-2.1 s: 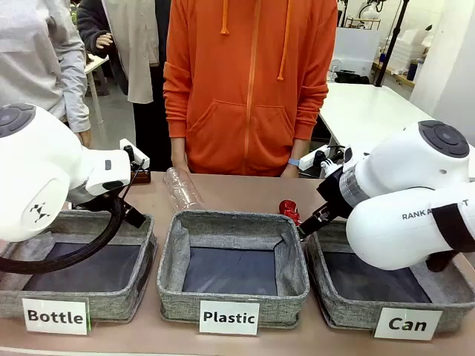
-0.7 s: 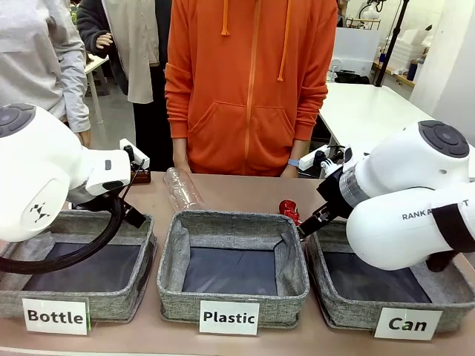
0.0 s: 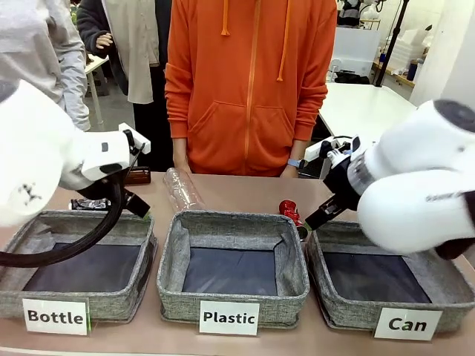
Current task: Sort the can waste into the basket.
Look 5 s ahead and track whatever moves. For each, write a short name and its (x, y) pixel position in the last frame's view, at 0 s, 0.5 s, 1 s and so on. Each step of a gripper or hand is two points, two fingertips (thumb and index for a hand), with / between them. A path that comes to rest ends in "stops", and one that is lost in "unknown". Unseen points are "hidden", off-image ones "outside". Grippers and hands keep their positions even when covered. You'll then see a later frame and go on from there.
brown glass bottle: (120, 176) (120, 176) (120, 176) (120, 176) (120, 176) (135, 169) (160, 158) (184, 146) (112, 210) (83, 263) (92, 264)
hand on the left: (190, 175)/(184, 185) (189, 174)/(183, 184) (189, 174)/(183, 184) (199, 158)/(195, 168) (165, 168)/(146, 169) (143, 171)/(124, 174) (151, 154)/(151, 171) (160, 138)/(178, 168) (112, 182)/(91, 212) (118, 240)/(97, 261) (140, 208)/(124, 221)
robot's left gripper: (147, 217)/(119, 199) (106, 194)/(85, 193) outside outside outside outside outside outside outside outside outside
robot's right gripper: (332, 208)/(306, 225) (379, 198)/(363, 194) outside outside outside outside (402, 172)/(378, 156) (352, 192)/(319, 192) (350, 191)/(316, 190) (324, 188)/(291, 188) (312, 199)/(281, 199)

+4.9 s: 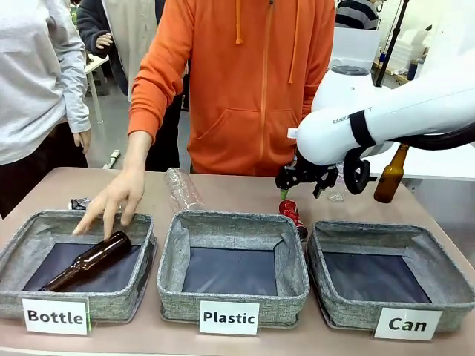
brown glass bottle: (89, 263) (105, 269) stops
brown glass bottle: (391, 174) (391, 174) (391, 174) (391, 174) (391, 174) (391, 174) (391, 174) (391, 174) (395, 148) (358, 120) (289, 117)
crushed red can: (293, 219) (293, 219) (293, 219) (295, 219) (295, 213) (306, 204) (360, 218) (413, 232) (432, 233) (427, 248) (407, 269)
hand on the left: (125, 224)/(106, 238) (201, 145)/(194, 153) (202, 175)/(196, 183) (190, 173)/(184, 182) (182, 173)/(177, 182) (182, 174)/(178, 183) (193, 174)/(187, 184) (203, 175)/(197, 184) (203, 175)/(197, 184) (206, 174)/(200, 183) (208, 164)/(197, 176)
hand on the right: outside outside outside outside (274, 177)/(278, 186) (282, 173)/(288, 183) (319, 166)/(328, 175) (356, 158)/(369, 167) (376, 149)/(389, 146) (346, 121)/(366, 125) (297, 114)/(318, 128)
robot's right gripper: (313, 197)/(282, 197) (311, 212)/(281, 212) (301, 220)/(281, 220) (299, 222)/(284, 223) (298, 222)/(284, 222) (300, 190)/(285, 190) (330, 187)/(317, 193) (406, 233)/(413, 247) (439, 234)/(453, 250) (421, 216)/(440, 247) (416, 213)/(436, 245)

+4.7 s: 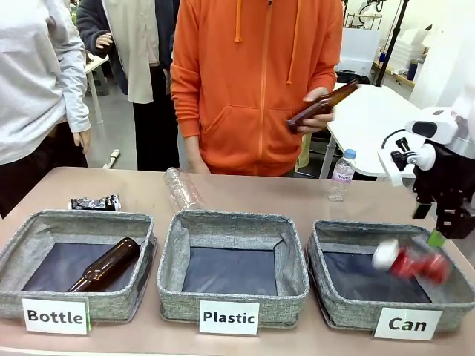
brown glass bottle: (320, 108) (268, 123) (217, 137) (138, 180) (76, 243) (73, 263) (78, 264) stops
crushed red can: (410, 262) (405, 274) (399, 286) (396, 294) stops
hand on the left: (209, 173)/(203, 182) (206, 159)/(193, 172) (204, 144)/(183, 163) (159, 165)/(131, 176) (103, 228)/(65, 230) (105, 216)/(74, 223) (168, 170)/(158, 177) (184, 168)/(179, 177) (179, 173)/(175, 182) (185, 173)/(180, 183) (192, 163)/(187, 173)
hand on the right: (305, 99)/(331, 116) (291, 124)/(309, 136) (277, 148)/(287, 156) (278, 168)/(283, 173) (285, 173)/(289, 178) (281, 174)/(286, 180) (273, 176)/(279, 184) (270, 177)/(276, 185) (274, 177)/(280, 186) (278, 177)/(283, 186) (284, 178)/(289, 187)
robot's right gripper: (419, 219)/(433, 242) (415, 211)/(436, 246) (406, 218)/(422, 236) (426, 204)/(444, 182) (421, 203)/(437, 174) stops

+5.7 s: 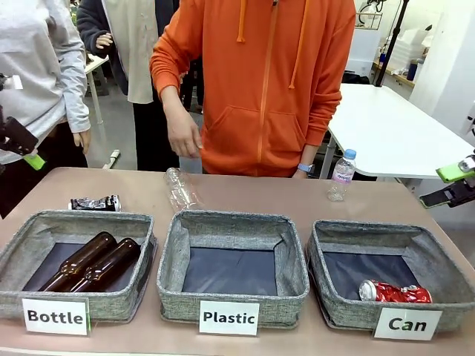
large clear plastic bottle: (185, 194) (185, 194) (186, 190) (201, 176) (217, 202) (231, 248) (236, 267) stops
hand on the left: (200, 146)/(197, 156) (189, 195)/(176, 204) (197, 186)/(167, 206) (193, 168)/(172, 202) (199, 192)/(171, 222) (207, 219)/(173, 236) (212, 185)/(188, 205) (220, 152)/(218, 160) (189, 167)/(185, 177) (179, 174)/(173, 184) (179, 174)/(173, 184)
hand on the right: (292, 179)/(296, 188) (290, 178)/(295, 188) (289, 178)/(294, 188) (288, 178)/(293, 187) (288, 177)/(293, 186) (289, 176)/(294, 186) (285, 176)/(291, 186) (280, 177)/(285, 186) (271, 177)/(277, 186) (268, 176)/(274, 185) (272, 175)/(278, 182)
robot's left gripper: (41, 167)/(3, 172) (46, 164)/(8, 170) (60, 172)/(24, 177) (58, 189)/(38, 178) (42, 195)/(46, 176) (40, 195)/(47, 175) (47, 197)/(56, 176) (62, 203)/(77, 182) (69, 206)/(83, 189) (69, 211)/(83, 195) (75, 214)/(89, 198)

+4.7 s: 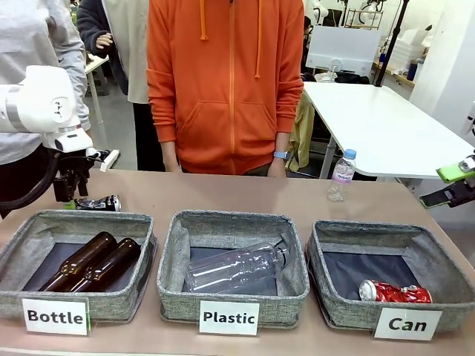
crushed black can: (95, 205) (95, 205) (95, 205) (96, 205) (98, 204) (97, 201) (90, 196) (62, 177) (24, 176) (71, 177) (176, 170)
small plastic bottle with blue cap: (342, 176) (342, 176) (342, 176) (334, 173) (295, 164) (255, 175) (226, 222) (225, 243) (224, 248) (222, 251) (222, 251)
hand on the left: (180, 174)/(174, 184) (178, 174)/(172, 184) (184, 175)/(178, 185) (191, 175)/(185, 185) (191, 174)/(185, 183) (191, 171)/(185, 181) (191, 170)/(185, 180) (193, 172)/(187, 181) (192, 173)/(186, 182) outside outside
hand on the right: (268, 176)/(274, 185) (275, 175)/(281, 181) (311, 168)/(323, 171) (331, 168)/(357, 171) (303, 163)/(297, 185) (264, 173)/(255, 197) (256, 201)/(248, 230) (276, 184)/(258, 212) (268, 167)/(263, 181) (262, 166)/(268, 173) (271, 174)/(277, 182)
robot's left gripper: (71, 213)/(85, 197) (76, 217)/(89, 201) (77, 221)/(90, 205) (80, 220)/(91, 203) (85, 217)/(90, 206) (85, 216)/(88, 210) (82, 211)/(84, 208) (56, 190)/(59, 187) outside/(0, 208) (2, 213)/(8, 209) (159, 204)/(162, 201)
robot's right gripper: (423, 202)/(439, 175) (423, 202)/(439, 175) (423, 202)/(439, 175) (423, 202)/(439, 175) (423, 202)/(439, 175) (423, 202)/(439, 175) (423, 202)/(439, 175) (423, 202)/(439, 175) (424, 202)/(439, 175) (423, 202)/(439, 175) outside

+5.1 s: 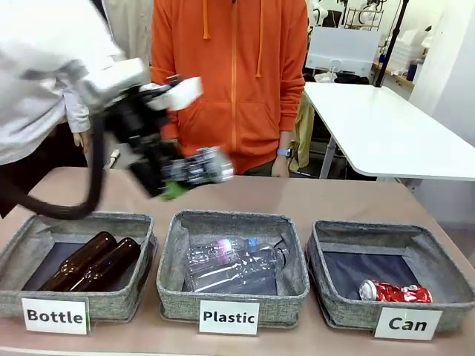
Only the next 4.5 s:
crushed black can: (197, 169) (266, 192) (335, 215) (405, 237) (395, 250) (387, 260) (380, 266) stops
hand on the left: outside outside outside (203, 172)/(198, 181) outside outside (201, 165)/(198, 177) (201, 174)/(196, 183) (196, 174)/(190, 183) (192, 174)/(186, 183)
hand on the right: (272, 176)/(278, 184) outside outside outside outside outside (295, 179)/(300, 188) (292, 179)/(297, 188) stops
robot's left gripper: (200, 200)/(203, 197) (339, 250)/(338, 246) (380, 254)/(378, 249) (383, 259)/(380, 252) (379, 258)/(370, 235) (380, 255)/(367, 224) (358, 228)/(337, 203) (208, 157)/(187, 157) (83, 147)/(79, 174) (63, 137)/(70, 171)
robot's right gripper: outside outside outside outside outside outside outside (440, 202)/(448, 178) (366, 185)/(373, 153) (360, 187)/(365, 155)

